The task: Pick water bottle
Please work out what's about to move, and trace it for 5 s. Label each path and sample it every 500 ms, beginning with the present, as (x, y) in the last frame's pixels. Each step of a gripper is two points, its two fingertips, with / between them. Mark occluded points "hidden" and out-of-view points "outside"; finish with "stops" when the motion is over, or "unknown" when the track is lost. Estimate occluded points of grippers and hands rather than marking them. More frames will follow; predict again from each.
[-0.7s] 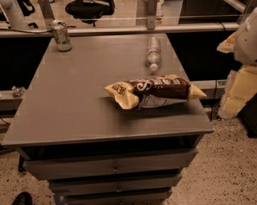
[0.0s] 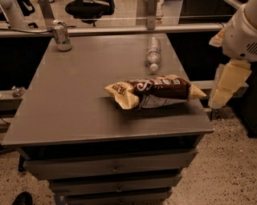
clear plastic water bottle: (154, 54) (154, 54) (154, 54) (154, 54) (154, 54) (154, 54) (154, 54) (151, 54) (149, 53) (146, 51) (139, 46)
robot gripper: (215, 107)/(211, 104) (196, 85)/(194, 82) (176, 63)/(178, 60) (158, 48)/(167, 43) (146, 47)/(166, 38) (137, 47)/(169, 36) (134, 52)/(173, 40) (138, 55)/(163, 49) (139, 56)/(157, 51) (137, 53)/(152, 49) (131, 49)/(145, 45)

